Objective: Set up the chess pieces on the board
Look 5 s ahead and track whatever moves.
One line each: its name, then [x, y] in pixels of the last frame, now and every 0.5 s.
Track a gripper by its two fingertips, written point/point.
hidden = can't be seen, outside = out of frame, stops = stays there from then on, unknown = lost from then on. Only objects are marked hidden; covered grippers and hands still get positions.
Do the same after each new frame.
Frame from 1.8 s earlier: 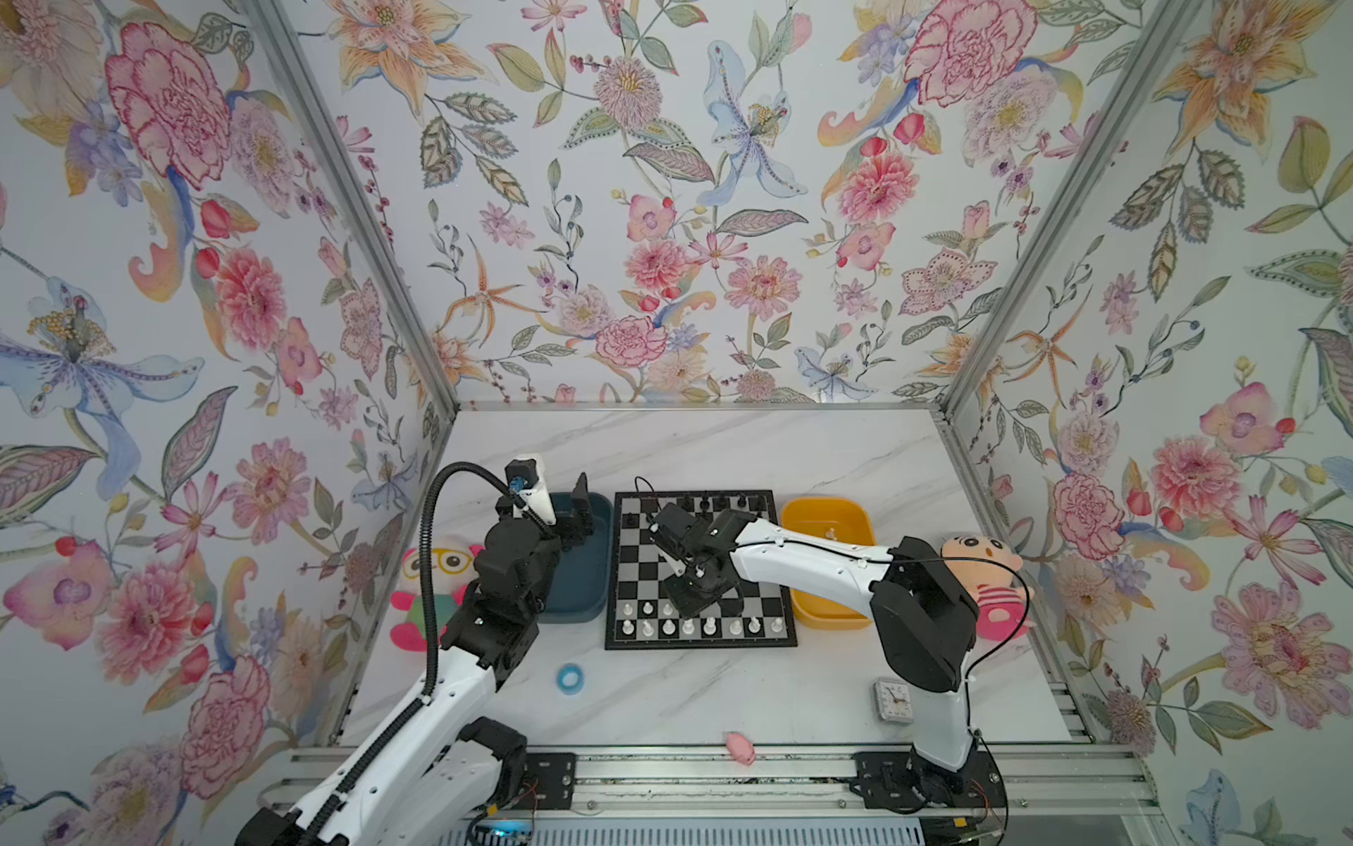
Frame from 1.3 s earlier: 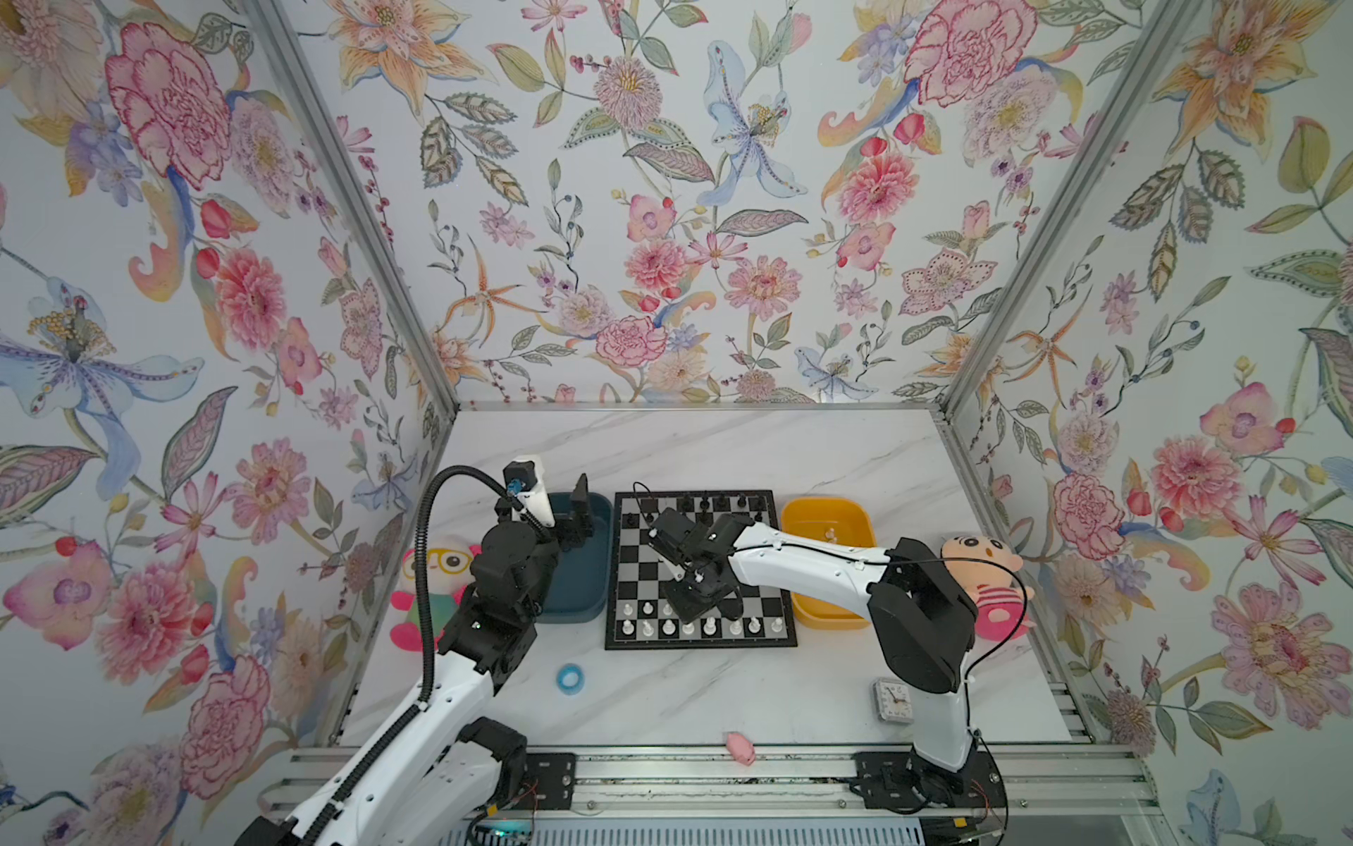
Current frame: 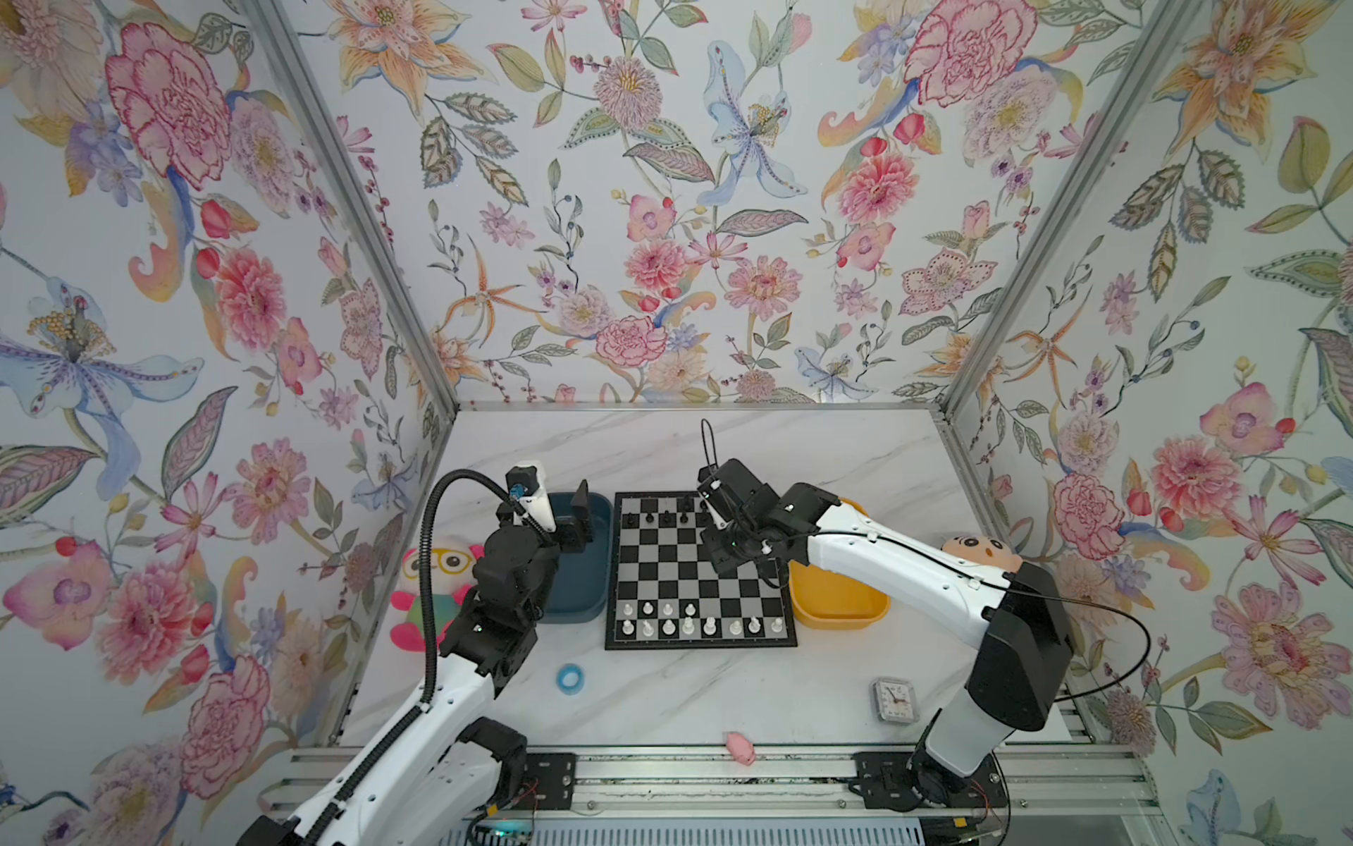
robot's right gripper: [711, 549]/[726, 543] [818, 538]/[833, 537] [831, 561]/[843, 561] [831, 563]/[842, 563] [831, 566]/[839, 566] [833, 567]/[836, 567] [824, 559]/[827, 559] [762, 561]/[766, 560] [716, 598]/[719, 596] [705, 607]/[708, 605] [707, 607]/[710, 605]

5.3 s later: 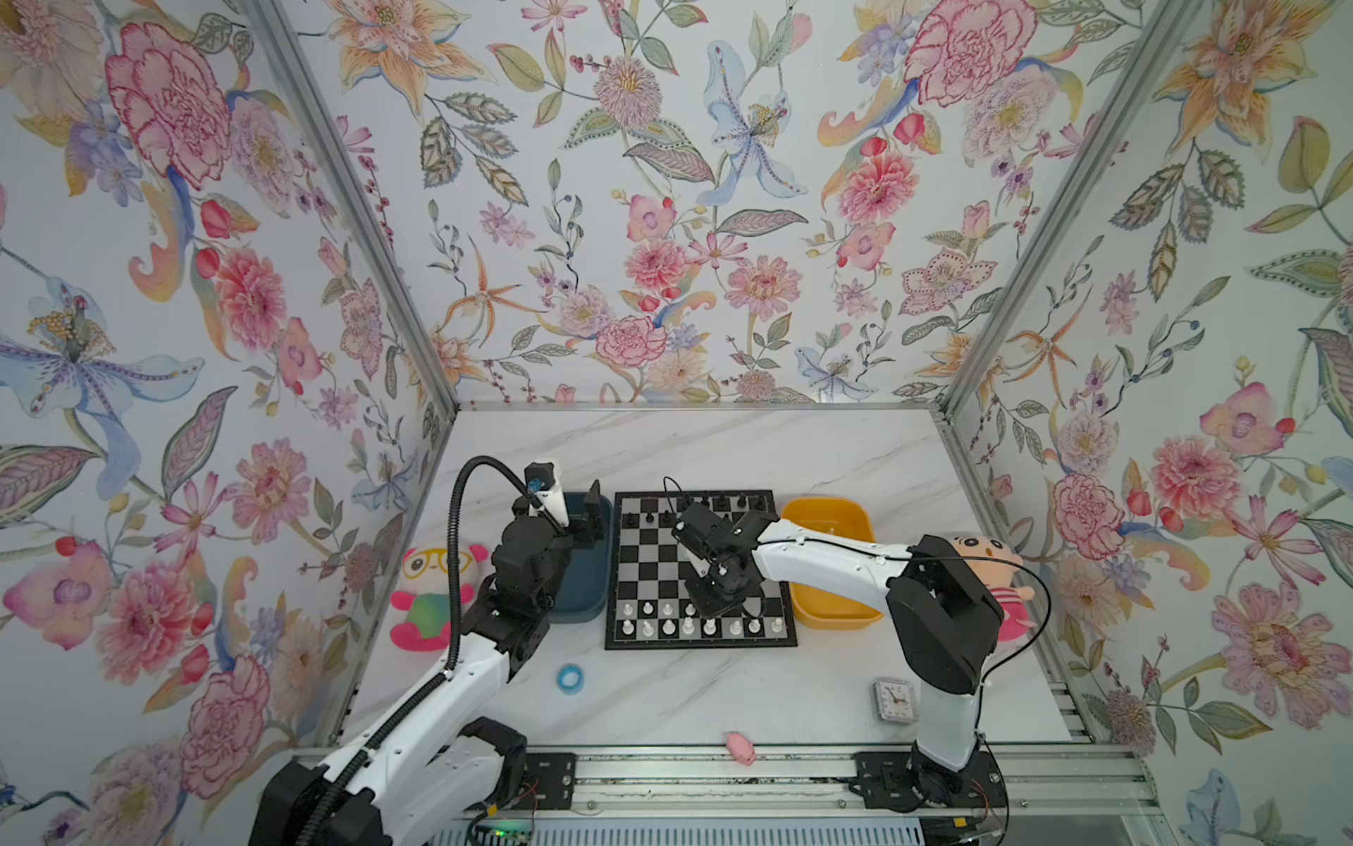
robot's right gripper: [704, 609]/[713, 605] [707, 596]/[721, 590] [797, 536]/[814, 534] [831, 553]/[846, 552] [828, 553]/[841, 553] [828, 557]/[837, 557] [831, 557]/[835, 556] [823, 538]/[827, 538] [756, 560]/[760, 559] [730, 594]/[733, 593] [728, 601]/[731, 599]

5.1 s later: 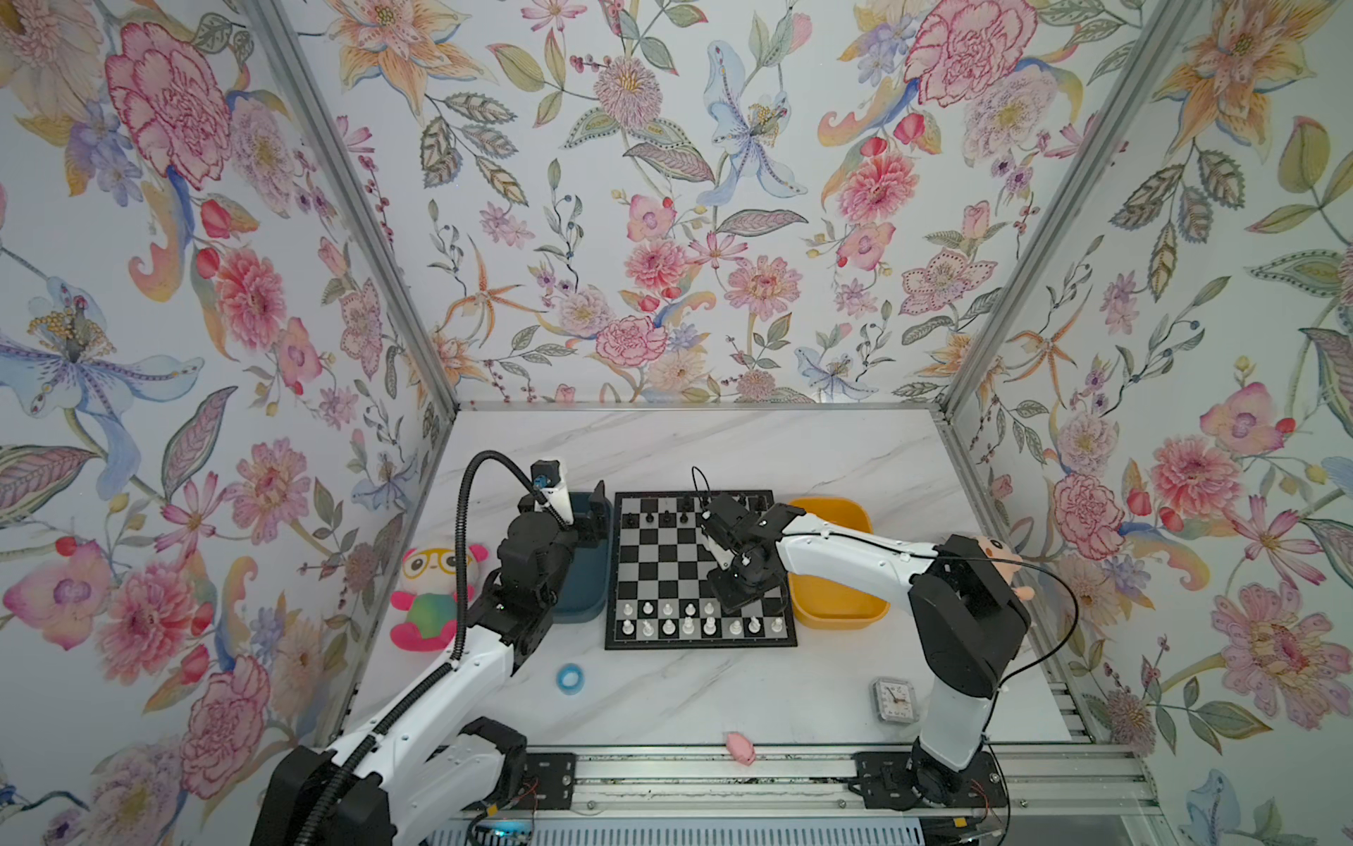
robot's right gripper: [728, 601]/[731, 600] [728, 603]/[731, 601] [731, 606]/[733, 604] [729, 610]/[739, 605] [741, 566]/[755, 561] [825, 533]/[840, 530] [831, 534]/[843, 533] [827, 540]/[837, 540] [829, 540]/[837, 540] [832, 539]/[834, 539] [819, 539]/[822, 538]

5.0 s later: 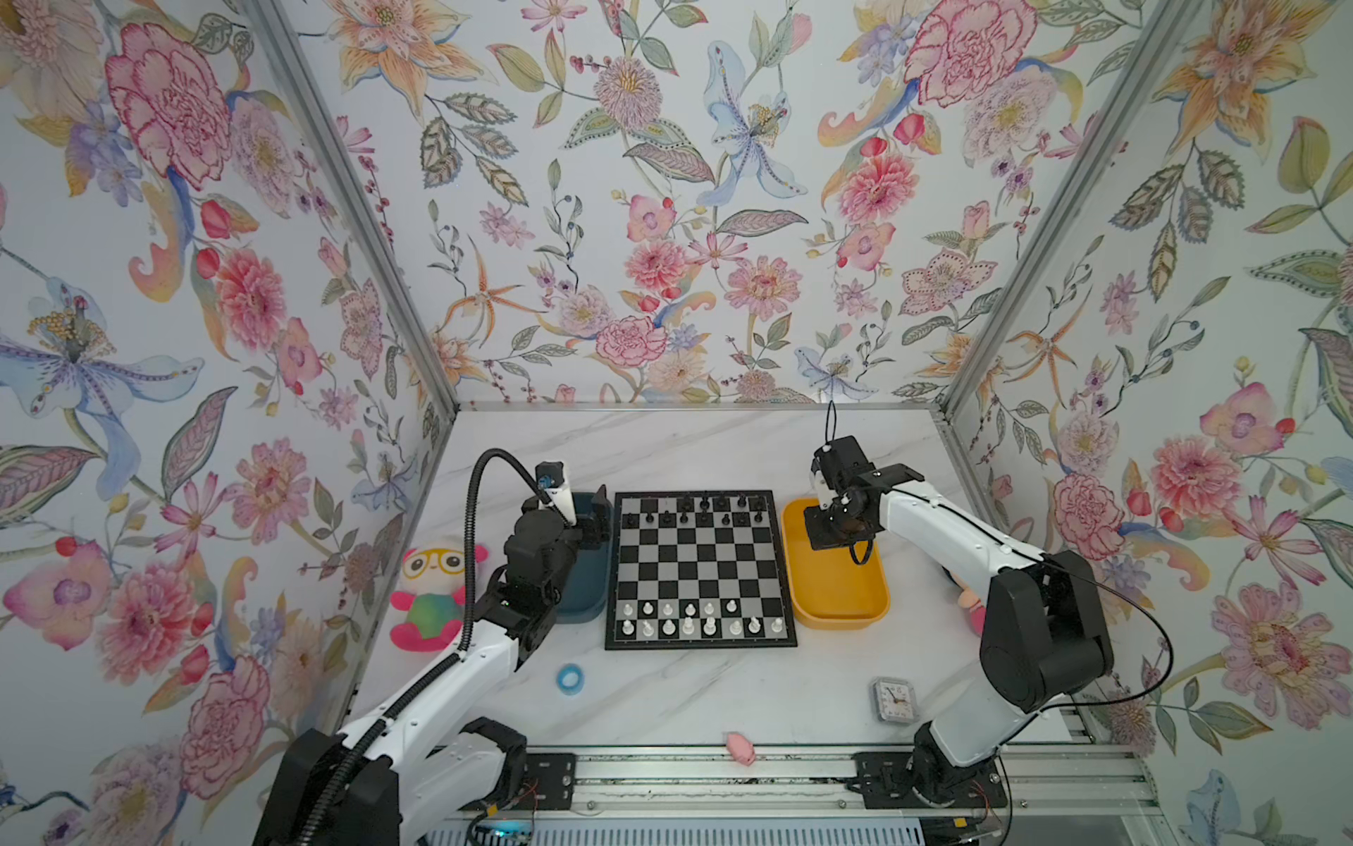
robot's left gripper: [558, 488]/[603, 488] [555, 487]/[601, 487] [554, 487]/[600, 487] [554, 489]/[600, 489] [555, 489]/[600, 489] [552, 491]/[598, 491] [546, 476]/[593, 475] [529, 495]/[572, 490] [537, 520]/[574, 515] [548, 537]/[572, 534] [556, 541]/[572, 539]
robot's right gripper: [819, 539]/[822, 538] [763, 576]/[766, 575] [751, 597]/[754, 596] [753, 606]/[755, 605] [744, 605]/[756, 601] [743, 546]/[757, 542] [758, 506]/[771, 504] [767, 497]/[778, 495] [770, 505]/[781, 505] stops

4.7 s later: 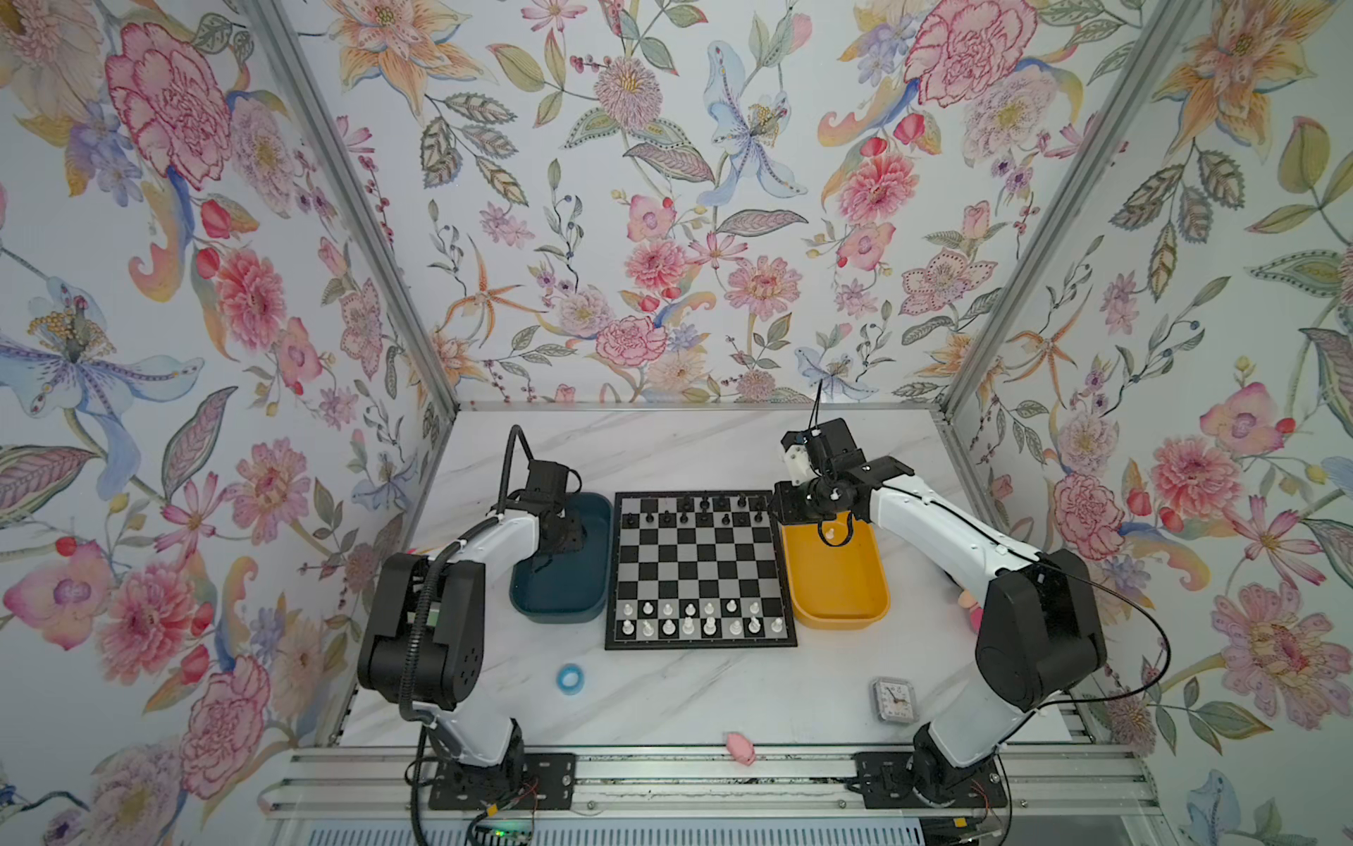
robot's left gripper: [552, 540]/[571, 537] [558, 544]/[571, 542] [559, 542]/[571, 541] [561, 542]/[568, 541] [561, 542]/[566, 541] [563, 501]/[568, 500] [628, 468]/[633, 468] [659, 480]/[664, 481] [668, 489]/[672, 489] [667, 498]/[672, 499] [667, 501]/[671, 501]

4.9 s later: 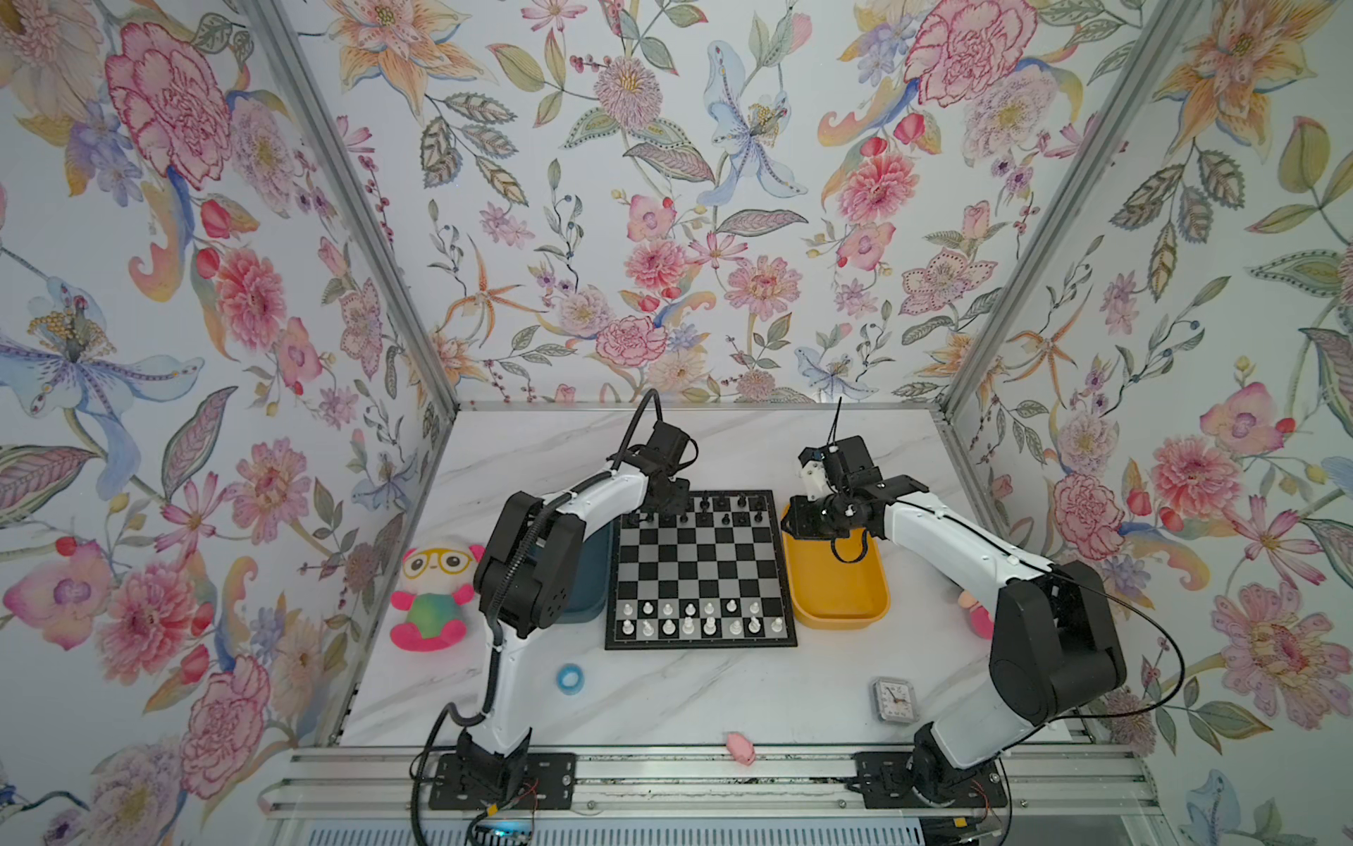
robot's left gripper: [667, 501]/[671, 501] [667, 500]/[672, 501] [664, 501]/[675, 503] [664, 492]/[675, 494] [650, 463]/[664, 465] [582, 472]/[599, 473] [560, 507]/[577, 506] [565, 513]/[582, 514] [568, 514]/[585, 519] [575, 520]/[590, 526] [578, 521]/[593, 528]

